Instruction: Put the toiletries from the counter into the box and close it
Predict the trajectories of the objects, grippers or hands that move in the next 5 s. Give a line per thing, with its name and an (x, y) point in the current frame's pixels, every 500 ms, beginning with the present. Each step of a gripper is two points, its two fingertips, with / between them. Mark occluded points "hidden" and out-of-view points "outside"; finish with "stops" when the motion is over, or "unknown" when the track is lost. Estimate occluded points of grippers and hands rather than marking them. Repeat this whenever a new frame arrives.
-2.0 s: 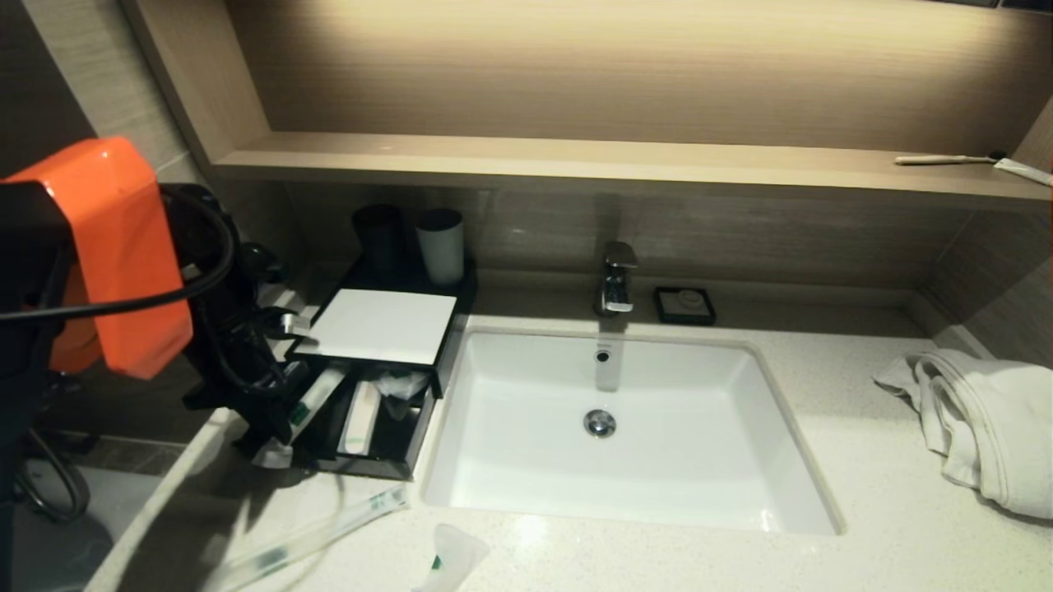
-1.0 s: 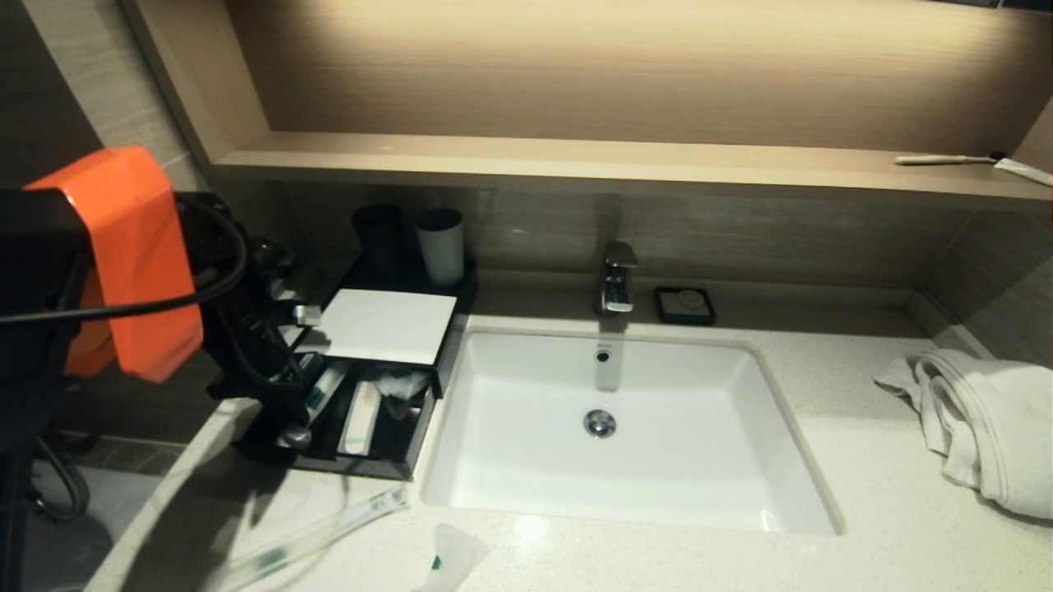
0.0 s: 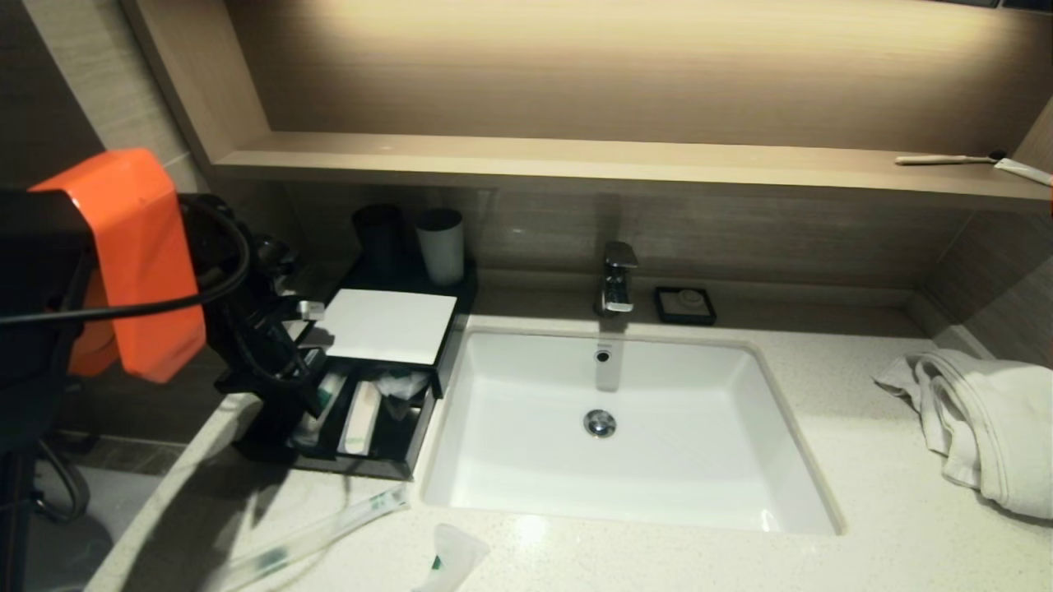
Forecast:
robot's left gripper: (294, 418)/(313, 418) (271, 405)/(325, 403) (247, 418)/(289, 420) (217, 519)/(218, 520) (220, 555)/(221, 557) (235, 556)/(236, 558) (235, 564)/(236, 566) (229, 573)/(229, 575) (231, 573)/(233, 583) (238, 537)/(251, 590) (245, 518)/(263, 589)

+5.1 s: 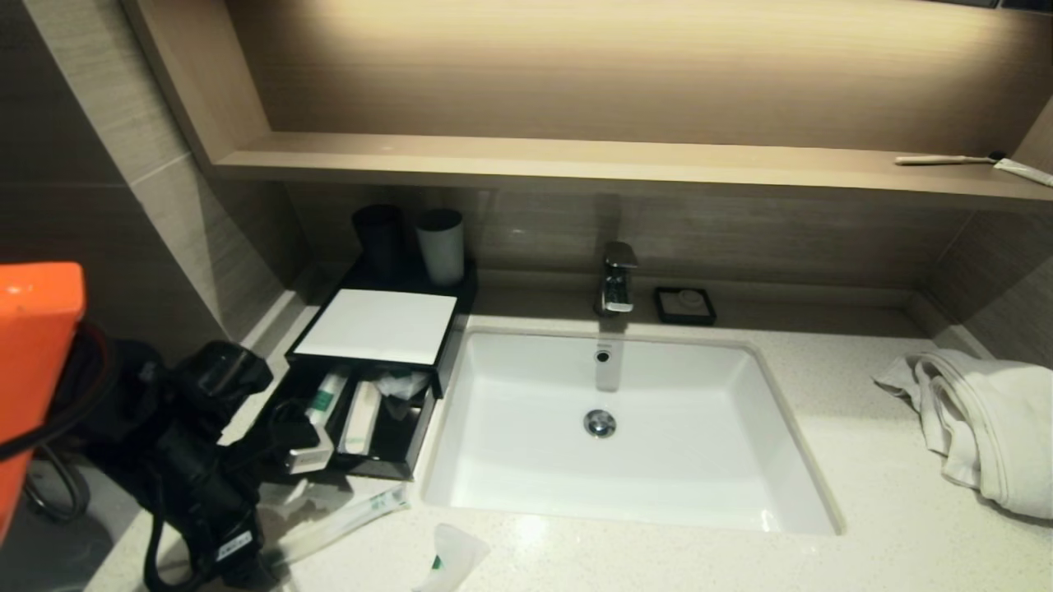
long wrapped toothbrush: (306, 541) (306, 541) (306, 541) (306, 541) (306, 541) (306, 541) (305, 540) (295, 542) (281, 536) (275, 467) (252, 459)
robot's left gripper: (247, 517)/(266, 590) (245, 523)/outside (242, 528)/outside (235, 526)/outside (243, 521)/outside (242, 523)/outside (246, 545)/(255, 580) (238, 569)/(238, 571) (207, 590)/(208, 590) (230, 517)/(231, 518) (204, 520)/(206, 520)

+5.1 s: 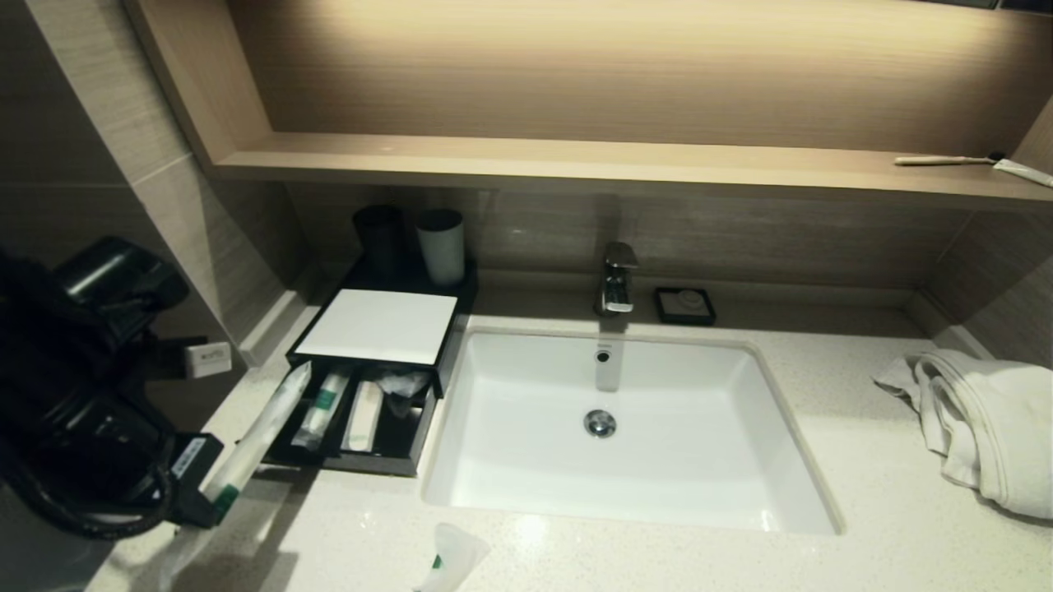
long wrapped toothbrush: (244, 465) (270, 471) (298, 452) (311, 439) (324, 427) (331, 419) (339, 411) stops
robot's left gripper: (201, 521)/(203, 521) (230, 520)/(232, 520) (265, 496)/(266, 496) (288, 473)/(290, 473) (306, 448)/(308, 448) (323, 429)/(324, 429) (336, 417)/(338, 417) (343, 405)/(345, 405) (336, 401)/(338, 401) (316, 397)/(355, 398) (298, 378)/(362, 379)

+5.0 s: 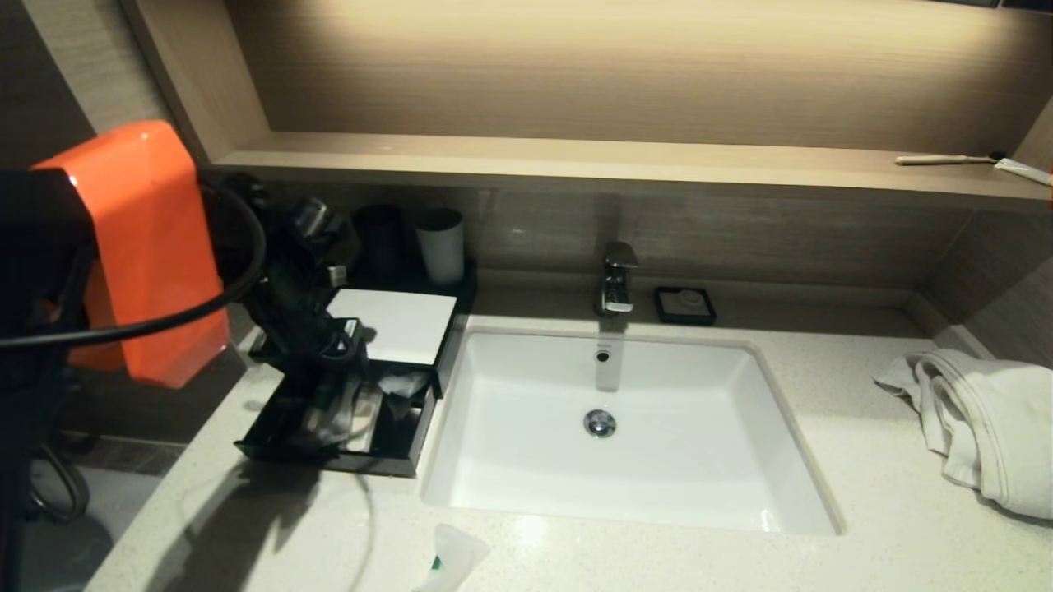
robot's left gripper: (298, 378)/(362, 379) (288, 362)/(325, 364) (331, 434)/(333, 434) (404, 511)/(406, 512) (427, 543)/(429, 544) (433, 547)/(435, 549) (422, 534)/(469, 560) (407, 538)/(481, 579) (411, 536)/(493, 582) (419, 533)/(503, 579) (437, 543)/(480, 567)

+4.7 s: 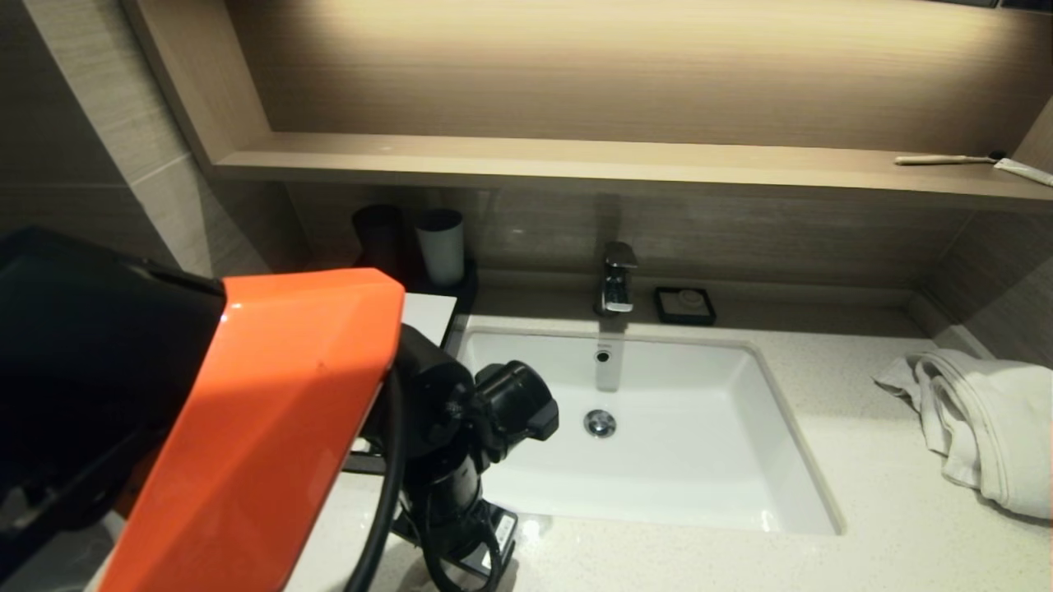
small translucent sachet: hidden (448, 567) (425, 553) (385, 473) (354, 411) stops
robot's left gripper: (425, 537)/(494, 575) (457, 554)/(459, 555) (450, 533)/(452, 534) (409, 426)/(411, 426) (370, 370)/(372, 370) (371, 373)/(373, 373) (372, 377)/(374, 376) (369, 383)/(371, 382) (346, 389)/(387, 375) (324, 372)/(389, 349) (343, 379)/(360, 374)

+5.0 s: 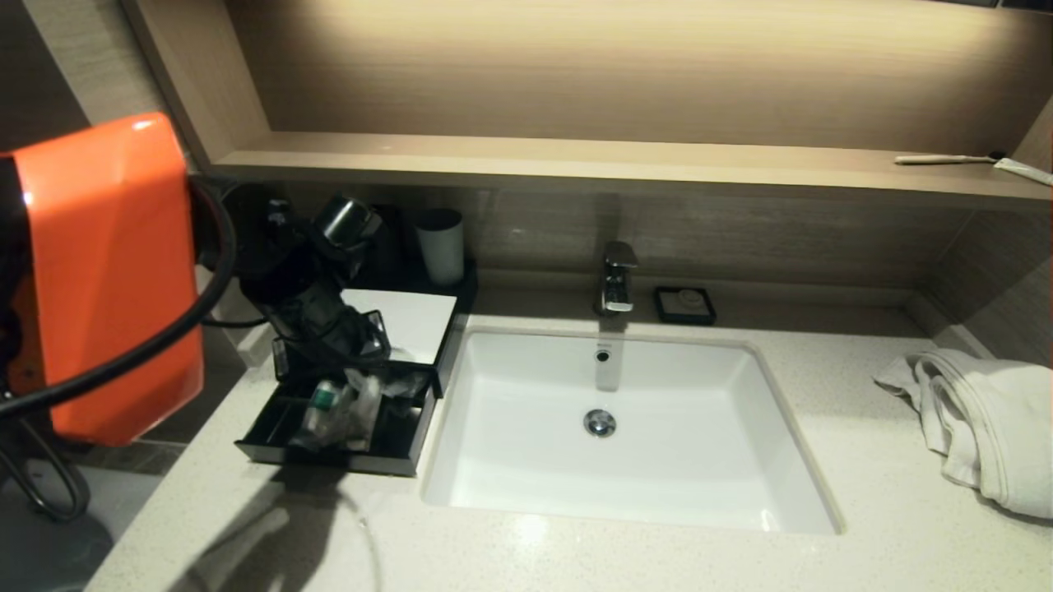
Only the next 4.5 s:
robot's left gripper: (343, 379)/(360, 374) (346, 402)/(348, 402) (357, 391)/(359, 391) (359, 392)/(361, 392) (362, 391)/(364, 391) (367, 387)/(369, 387) (367, 382)/(369, 381) (367, 382)/(368, 382) (354, 382)/(356, 382) (313, 418)/(315, 417)

